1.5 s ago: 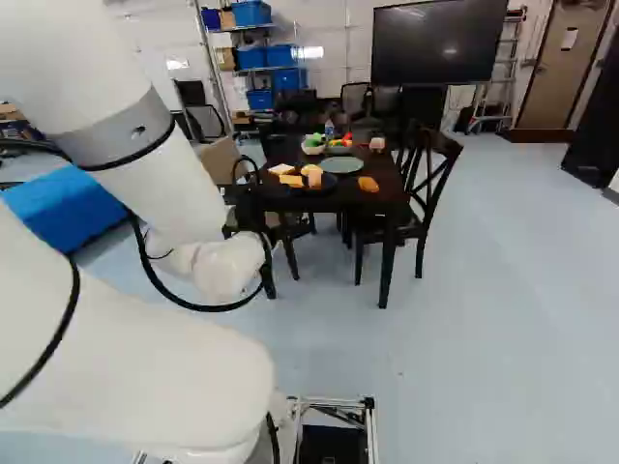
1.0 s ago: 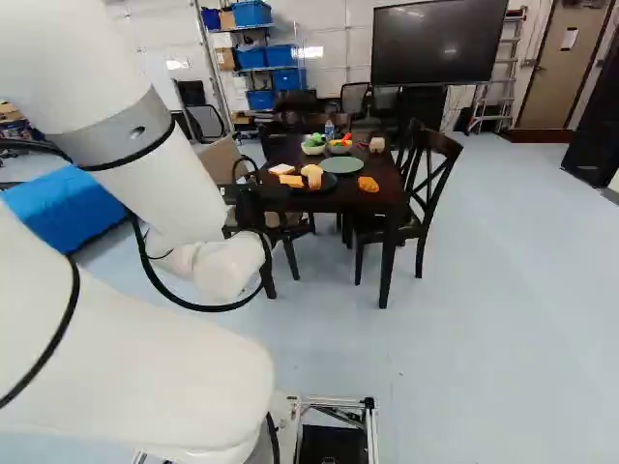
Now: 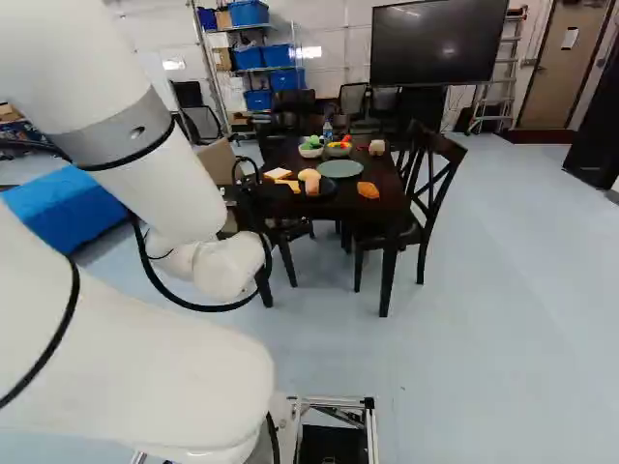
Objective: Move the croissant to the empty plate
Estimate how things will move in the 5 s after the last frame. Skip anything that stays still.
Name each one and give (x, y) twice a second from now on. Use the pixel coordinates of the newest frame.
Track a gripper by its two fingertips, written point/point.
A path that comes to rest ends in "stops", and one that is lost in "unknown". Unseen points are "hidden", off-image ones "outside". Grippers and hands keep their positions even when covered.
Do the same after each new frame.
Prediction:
golden-brown croissant: (368, 189) (346, 196) (324, 204) (317, 212) (313, 220) (309, 229) stops
black gripper with orange fingertips: (251, 222)/(306, 219) (251, 222)/(306, 219) (251, 222)/(306, 219) (251, 222)/(306, 219) (251, 222)/(306, 219) (251, 222)/(306, 219) (251, 222)/(306, 219) (255, 221)/(309, 216) (260, 219)/(313, 215) (267, 215)/(318, 209) (273, 215)/(322, 208)

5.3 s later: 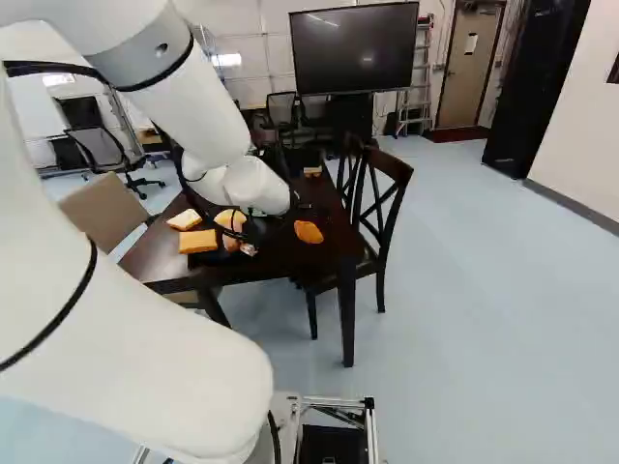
black gripper with orange fingertips: (276, 218)/(325, 211) (280, 227)/(328, 218) (283, 232)/(329, 216) (285, 230)/(330, 212) (286, 228)/(331, 209) (288, 226)/(333, 207) (288, 224)/(331, 206) (289, 223)/(328, 205) (289, 228)/(328, 210) stops

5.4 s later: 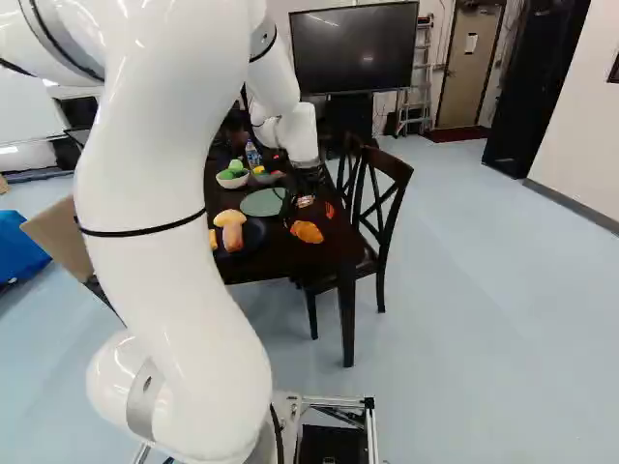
golden-brown croissant: (309, 231) (309, 231) (309, 231) (309, 231) (309, 231) (309, 232) (309, 232) (308, 226) (306, 216) (305, 206) (291, 192)
black gripper with orange fingertips: (294, 234)/(331, 217) (294, 235)/(330, 218) (293, 236)/(328, 218) (293, 236)/(325, 220) (296, 235)/(322, 224) (298, 235)/(319, 227) (299, 234)/(318, 227) (298, 229)/(317, 222) (297, 219)/(316, 212) (296, 209)/(314, 201) (282, 194)/(300, 186)

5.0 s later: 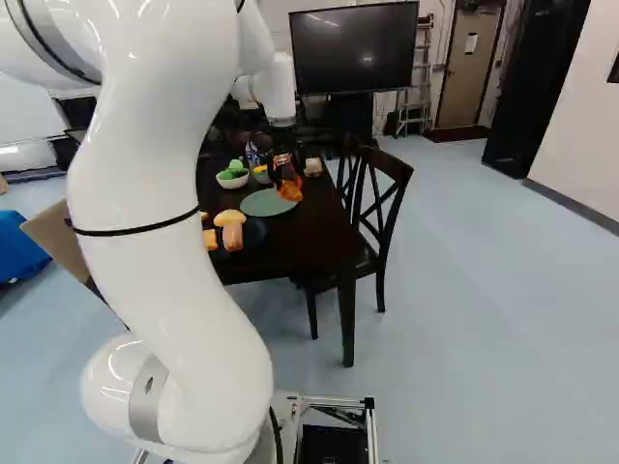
golden-brown croissant: (290, 191) (286, 187) (281, 183) (277, 180) (275, 183) (276, 188) (277, 195) stops
black gripper with orange fingertips: (281, 193)/(300, 186) (277, 189)/(295, 182) (272, 185)/(290, 179) (267, 183)/(286, 176) (265, 186)/(285, 179) (266, 191)/(285, 184) (267, 196)/(286, 190) (266, 198)/(288, 192) (261, 196)/(291, 187) (257, 191)/(292, 182) (252, 184)/(289, 174)

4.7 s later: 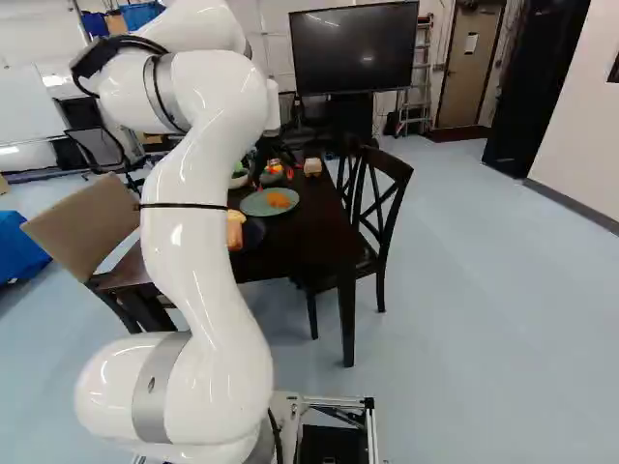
golden-brown croissant: (278, 199) (278, 199) (278, 199) (278, 199) (278, 199) (281, 197) (285, 193) (299, 187) (314, 180) (325, 175) (325, 175)
black gripper with orange fingertips: (255, 188)/(291, 179) (250, 182)/(287, 171) (244, 177)/(283, 164) (243, 176)/(283, 163) (243, 174)/(282, 163) (243, 174)/(282, 162) (243, 174)/(282, 162) (245, 175)/(282, 162) stops

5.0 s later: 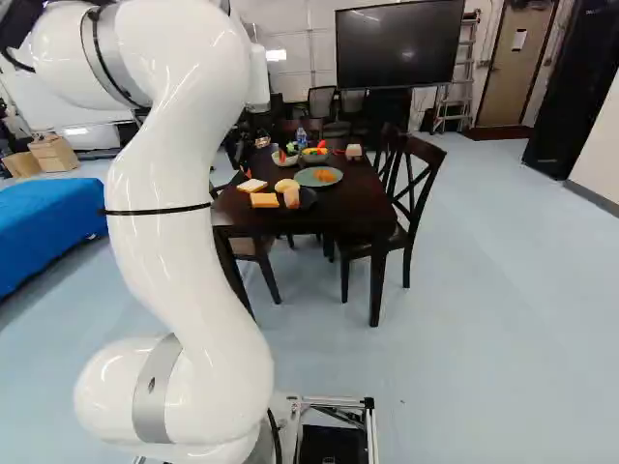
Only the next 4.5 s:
black gripper with orange fingertips: (250, 177)/(282, 162) (251, 179)/(283, 163) (253, 182)/(287, 167) (256, 187)/(291, 170) (259, 194)/(297, 176) (258, 201)/(299, 185) (257, 208)/(301, 195) (255, 214)/(302, 206) (253, 218)/(304, 212) (252, 221)/(305, 217)

